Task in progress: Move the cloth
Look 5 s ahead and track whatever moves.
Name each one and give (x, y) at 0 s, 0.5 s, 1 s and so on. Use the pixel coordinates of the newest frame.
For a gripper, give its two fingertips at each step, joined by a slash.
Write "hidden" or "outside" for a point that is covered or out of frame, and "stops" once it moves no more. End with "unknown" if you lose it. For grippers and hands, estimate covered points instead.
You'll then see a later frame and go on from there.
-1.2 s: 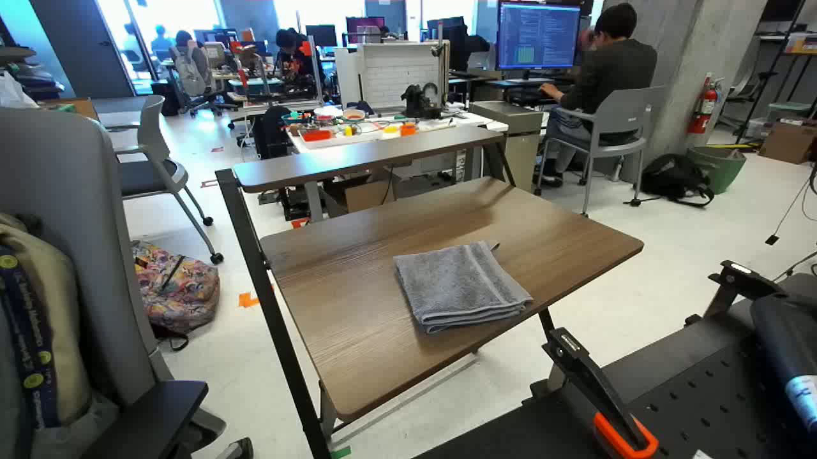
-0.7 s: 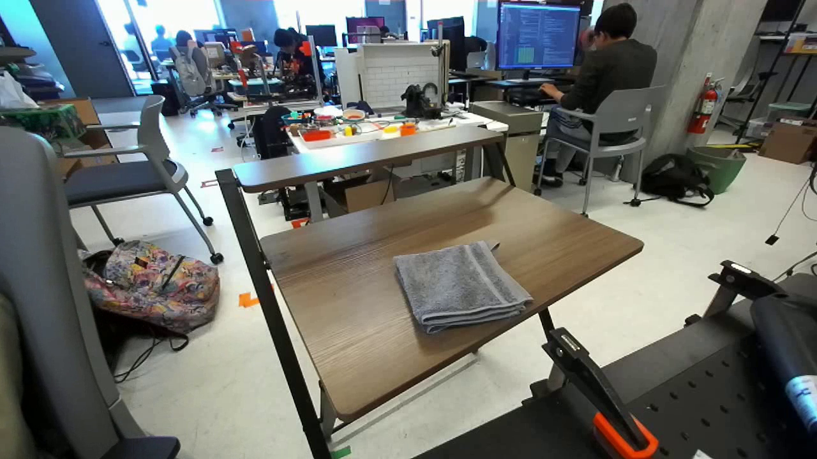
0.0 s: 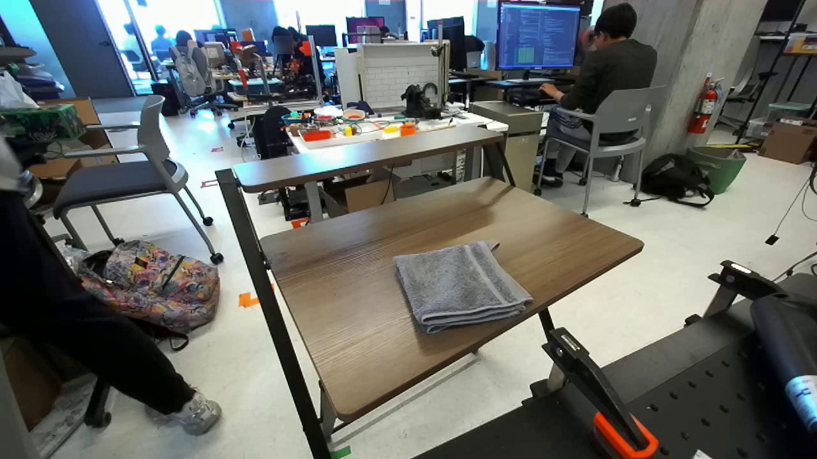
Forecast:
gripper: outside outside outside (618, 32)/(536, 15) (535, 167)/(467, 164) (496, 225)/(435, 223) (491, 248)/(434, 249) (482, 261)/(429, 260) (477, 265)/(426, 262) (478, 261)/(429, 258) (489, 259)/(441, 256)

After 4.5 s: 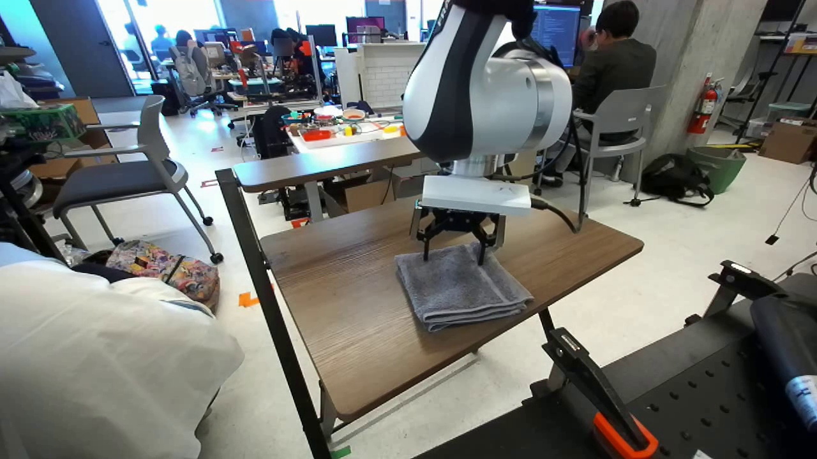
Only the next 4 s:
gray folded cloth: (461, 284) (470, 278) (476, 274) (476, 274) (476, 274) (476, 274) (485, 270) (504, 252) (517, 241)
gripper: (477, 262)/(428, 258) (488, 260)/(440, 256) (494, 248)/(447, 243) (486, 246)/(439, 240) (487, 248)/(439, 242) (490, 261)/(442, 256) (495, 256)/(449, 252) (517, 239)/(473, 234) (535, 224)/(493, 218)

